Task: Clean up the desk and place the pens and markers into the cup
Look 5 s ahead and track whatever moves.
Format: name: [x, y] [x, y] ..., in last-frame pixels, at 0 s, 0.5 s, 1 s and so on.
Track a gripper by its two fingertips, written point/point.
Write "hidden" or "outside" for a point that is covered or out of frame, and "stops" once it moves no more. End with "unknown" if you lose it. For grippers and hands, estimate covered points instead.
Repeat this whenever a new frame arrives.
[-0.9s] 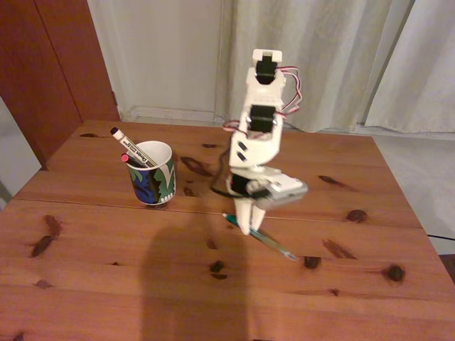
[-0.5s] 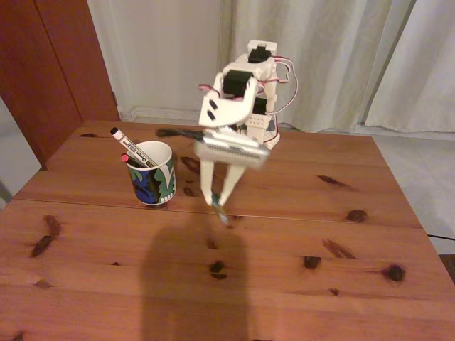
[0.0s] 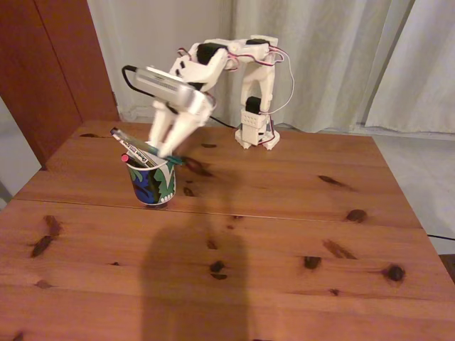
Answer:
teal pen with translucent barrel: [149, 147] [140, 139] [131, 131] [129, 129] [136, 138] [137, 147] [138, 157] stops
gripper: [159, 160]/[157, 159] [127, 158]/[126, 156] [122, 129]/[120, 128] [135, 139]/[134, 137] [139, 143]/[137, 141] [145, 141]/[139, 136] [233, 163]/[222, 160] [258, 180]/[249, 179] [262, 175]/[254, 175] stops

